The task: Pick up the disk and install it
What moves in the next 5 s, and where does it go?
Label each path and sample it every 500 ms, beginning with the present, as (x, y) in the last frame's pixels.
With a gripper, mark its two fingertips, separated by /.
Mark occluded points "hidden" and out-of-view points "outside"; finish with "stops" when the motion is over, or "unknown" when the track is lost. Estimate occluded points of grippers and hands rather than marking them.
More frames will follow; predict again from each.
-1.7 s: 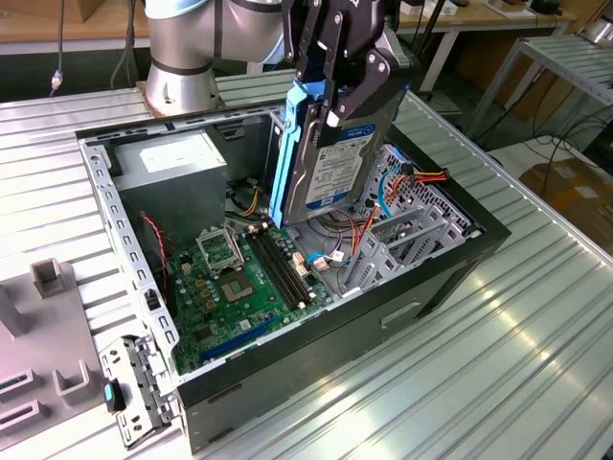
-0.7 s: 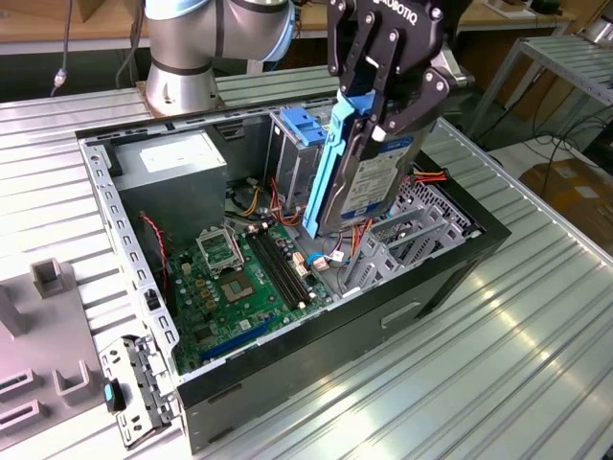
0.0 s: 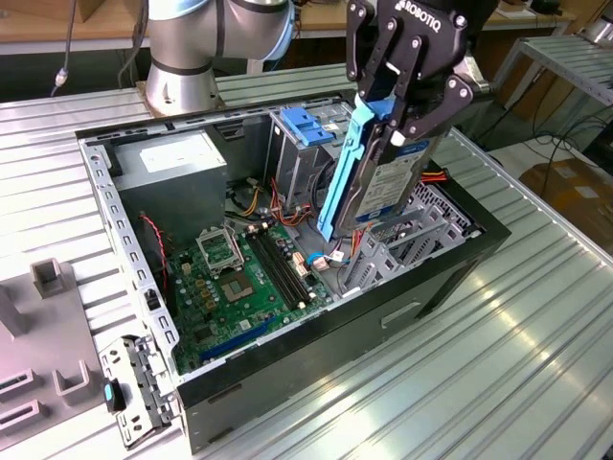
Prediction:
hard disk in blue caddy: (385, 170) (394, 171) (403, 171) (412, 169) (421, 168) (428, 168) (433, 168) (433, 171) (433, 174) (432, 177) (431, 179)
gripper: (366, 139)/(384, 158) (380, 139)/(398, 158) (387, 139)/(405, 158) (398, 139)/(417, 157) (408, 139)/(427, 156) (417, 138)/(435, 155) (422, 139)/(441, 156) (422, 144)/(440, 160) (423, 148)/(441, 165) stops

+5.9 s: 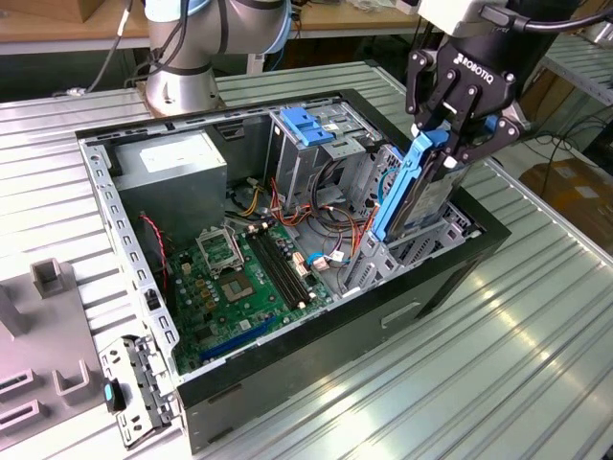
hard disk in blue caddy: (428, 183) (428, 184) (428, 184) (427, 185) (428, 184) (408, 219) (394, 245) stops
gripper: (419, 158)/(436, 174) (416, 162)/(433, 178) (415, 164)/(432, 180) (416, 163)/(432, 179) (418, 159)/(435, 175) (418, 159)/(435, 176) (415, 159)/(436, 180) (413, 169)/(429, 185) (418, 184)/(418, 184) (414, 191)/(414, 192) (424, 195)/(425, 195)

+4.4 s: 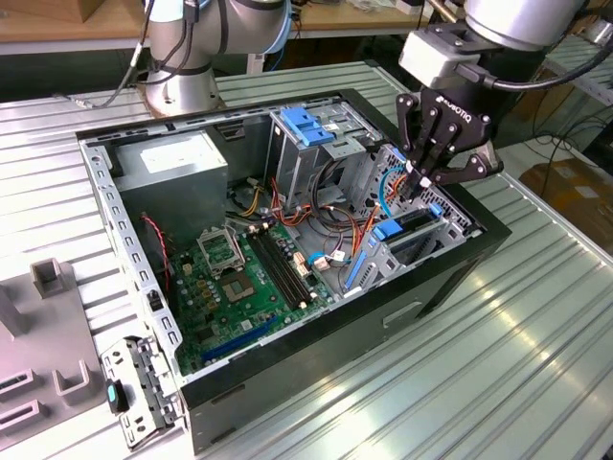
gripper: (415, 189)/(416, 190) (423, 194)/(423, 195) (423, 198)/(424, 199) (423, 199)/(423, 199) (423, 199)/(423, 199) (424, 199)/(424, 199) (430, 196)/(430, 196) (430, 196)/(431, 196) (431, 195)/(431, 195) (435, 192)/(435, 192) (438, 190)/(438, 190)

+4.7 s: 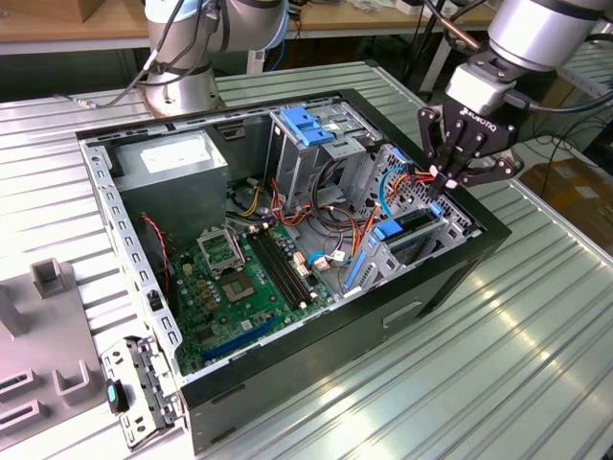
gripper: (437, 191)/(437, 191) (438, 190)/(438, 190) (442, 188)/(442, 189) (446, 185)/(446, 185) (452, 180)/(453, 180) stops

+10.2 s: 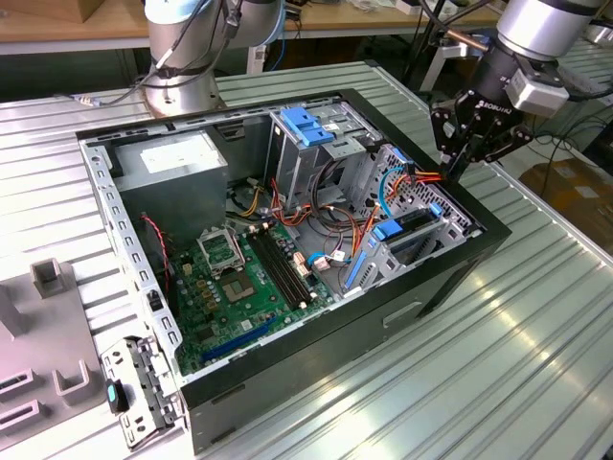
gripper: (443, 171)/(453, 173) (443, 171)/(453, 173) (449, 167)/(453, 168) (448, 167)/(453, 168) (443, 169)/(448, 170) (438, 170)/(443, 171) stops

